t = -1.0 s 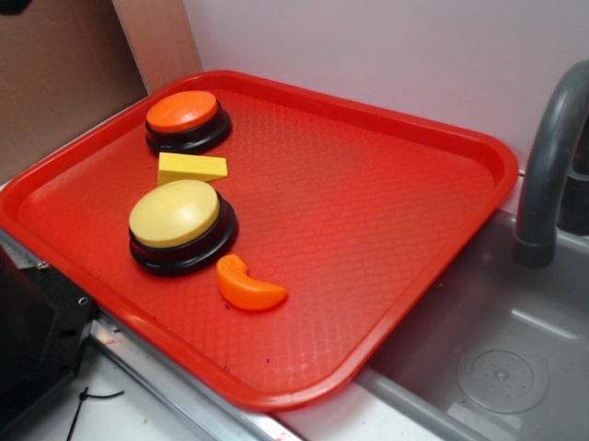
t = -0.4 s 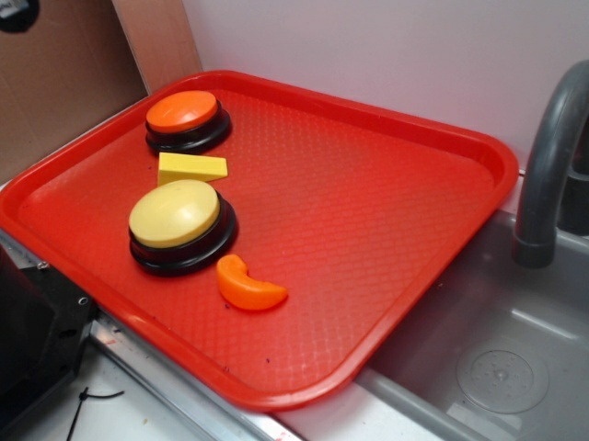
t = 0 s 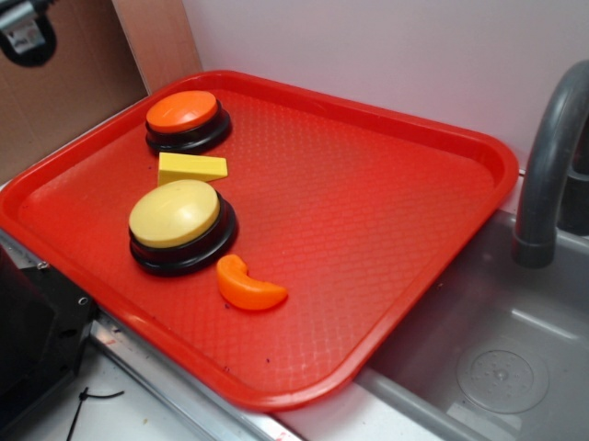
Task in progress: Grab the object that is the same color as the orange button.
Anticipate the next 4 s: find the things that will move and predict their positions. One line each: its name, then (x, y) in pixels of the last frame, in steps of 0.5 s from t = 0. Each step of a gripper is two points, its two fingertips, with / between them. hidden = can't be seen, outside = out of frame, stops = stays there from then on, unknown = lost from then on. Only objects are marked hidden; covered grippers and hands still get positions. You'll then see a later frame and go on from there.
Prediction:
orange toy shrimp: (248, 288) (248, 288) (248, 288) (248, 288) (248, 288) (245, 287) (238, 279) (215, 190) (155, 82)
robot's right gripper: (38, 12)/(55, 42) (177, 66)/(151, 120) (249, 157)/(202, 220) (271, 220)/(224, 281) (285, 267)/(234, 327) (277, 288)/(248, 321) (267, 277)/(242, 309) (241, 203)/(228, 234) (176, 82)/(188, 96)

